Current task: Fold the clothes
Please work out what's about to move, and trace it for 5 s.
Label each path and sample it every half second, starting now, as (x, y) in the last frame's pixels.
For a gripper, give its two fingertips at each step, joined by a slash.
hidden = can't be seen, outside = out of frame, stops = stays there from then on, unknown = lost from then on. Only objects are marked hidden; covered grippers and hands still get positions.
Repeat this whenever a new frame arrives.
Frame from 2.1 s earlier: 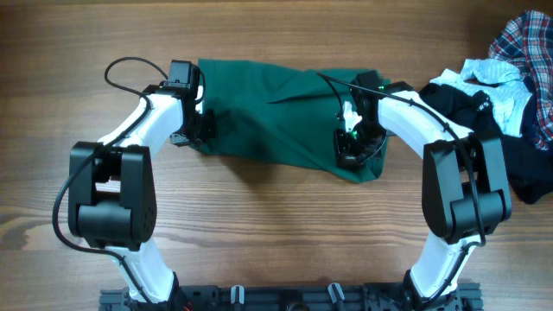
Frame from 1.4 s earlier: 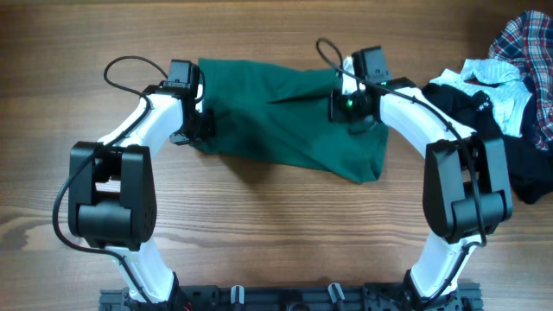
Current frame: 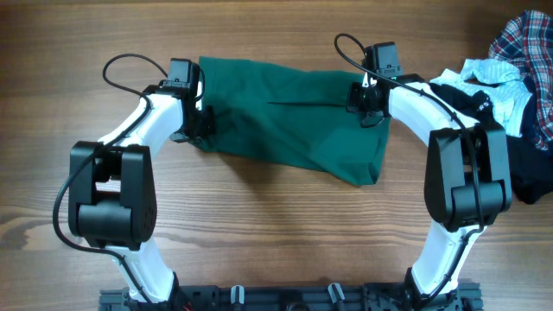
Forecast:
robot's left gripper: (203, 132)/(203, 132) (203, 128)/(204, 128) (197, 124)/(197, 124) (189, 121)/(189, 121) (195, 113)/(195, 113) (208, 109)/(208, 109) (208, 116)/(208, 116) (209, 121)/(209, 121) (211, 125)/(211, 125) stops
robot's right gripper: (359, 103)/(359, 103) (362, 85)/(368, 86) (354, 131)/(363, 132) (341, 152)/(355, 150) (346, 165)/(361, 163) (353, 167)/(370, 169) (358, 166)/(369, 169) (359, 171)/(360, 172) (354, 161)/(355, 161) (373, 156)/(379, 158) (352, 165)/(374, 172)

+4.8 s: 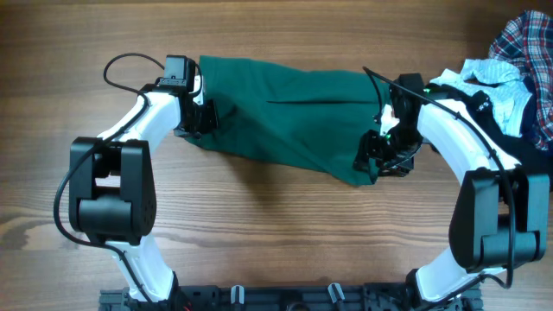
green garment: (289, 118) (289, 118) (289, 118) (289, 116) (289, 116) (289, 116) (289, 116) (289, 116) (289, 116) (284, 116) (266, 117)
robot's left gripper: (211, 125)/(211, 125) (211, 125)/(211, 125) (211, 125)/(211, 125) (211, 125)/(211, 125) (211, 125)/(211, 125) (211, 125)/(211, 125) (211, 103)/(212, 103) (211, 71)/(211, 71) (223, 89)/(223, 89) (213, 97)/(213, 97) (189, 106)/(189, 106)
robot's right gripper: (356, 166)/(378, 173) (349, 166)/(366, 172) (353, 166)/(353, 166) (358, 138)/(358, 138) (389, 137)/(390, 137) (388, 139)/(394, 141) (358, 106)/(372, 109) (336, 109)/(350, 110) stops

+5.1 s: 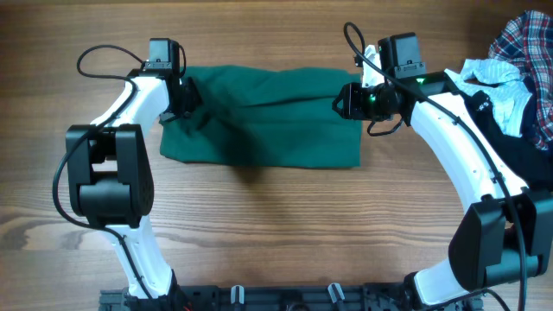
robot's left gripper: (188, 107)/(188, 107) (182, 109)/(186, 106) (171, 104)/(185, 98) (159, 121)/(176, 113) (168, 145)/(183, 137) (169, 147)/(186, 137) (168, 141)/(185, 132) (166, 132)/(182, 123) (143, 120)/(155, 112) (147, 112)/(164, 102) (158, 125)/(176, 118)
robot's right gripper: (335, 106)/(350, 107) (332, 100)/(352, 102) (333, 105)/(353, 106) (338, 141)/(365, 144) (334, 145)/(367, 151) (331, 154)/(361, 159) (329, 152)/(360, 158) (326, 147)/(355, 153) (331, 148)/(344, 151) stops

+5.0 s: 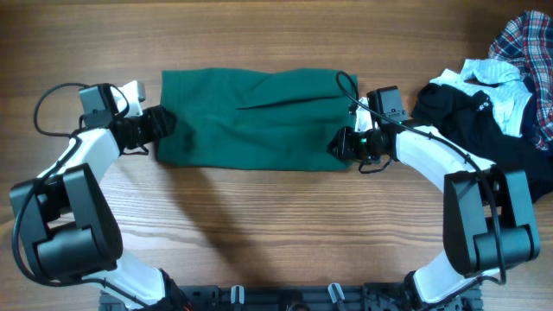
green garment: (257, 119) (257, 119) (257, 120) (257, 120) (256, 120) (255, 122) (253, 123) (250, 121) (247, 118) (248, 106) (248, 100)
robot's left gripper: (158, 125)/(176, 118) (146, 117)/(164, 112) (149, 115)/(167, 111) (157, 113)/(172, 110) (165, 115)/(176, 113) (161, 134)/(172, 130) (161, 135)/(162, 135) (160, 133)/(160, 133) (152, 114)/(153, 114) (143, 108)/(143, 108) (143, 101)/(143, 101)
robot's right gripper: (329, 150)/(343, 153) (329, 150)/(343, 153) (334, 153)/(339, 154) (334, 153)/(338, 154) (334, 153)/(339, 154) (334, 153)/(339, 154) (336, 154)/(337, 154) (336, 154)/(337, 154) (334, 130)/(334, 130) (343, 113)/(343, 113) (343, 99)/(344, 99)

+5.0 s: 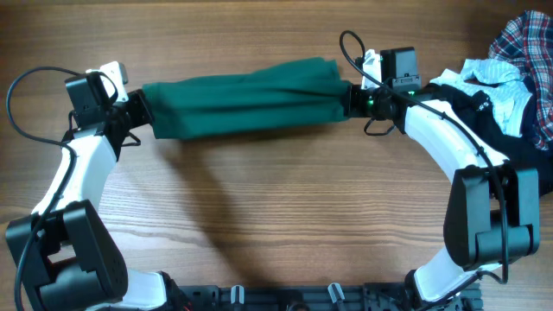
green garment: (248, 100) (253, 117) (264, 147) (259, 124) (256, 118) stops
robot's left gripper: (143, 101)/(143, 101) (157, 123)/(157, 123) (169, 158)/(169, 158) (155, 120)/(155, 120) (161, 118)/(161, 118) (159, 112)/(159, 112) (139, 121)/(163, 109) (127, 97)/(149, 85) (189, 87)/(189, 87) (214, 98)/(214, 98) (212, 109)/(212, 109)
robot's right gripper: (343, 99)/(344, 99) (349, 118)/(349, 118) (359, 152)/(359, 152) (355, 109)/(356, 109) (349, 103)/(349, 103) (347, 108)/(347, 108) (337, 110)/(364, 111) (350, 77)/(359, 77) (312, 88)/(313, 88) (294, 98)/(294, 98) (293, 111)/(294, 111)

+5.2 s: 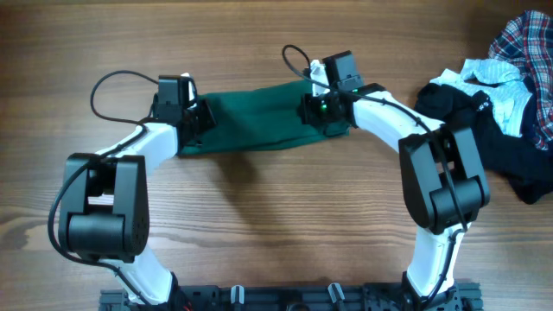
green garment: (257, 118) (256, 118) (256, 118) (256, 118) (256, 118) (256, 118) (255, 118) (255, 118) (255, 118) (258, 118) (268, 118)
robot's left gripper: (205, 114)/(205, 114) (183, 116)/(183, 116) (173, 110)/(173, 110) (164, 102)/(164, 101) (165, 105)/(165, 105) (150, 109)/(157, 105) (151, 117)/(169, 104) (146, 123)/(166, 112) (149, 124)/(170, 115) (174, 116)/(191, 111) (188, 119)/(189, 119)
robot's right gripper: (301, 112)/(301, 112) (335, 107)/(335, 107) (346, 102)/(347, 102) (353, 90)/(367, 94) (349, 94)/(374, 101) (333, 99)/(363, 101) (317, 107)/(347, 104) stops

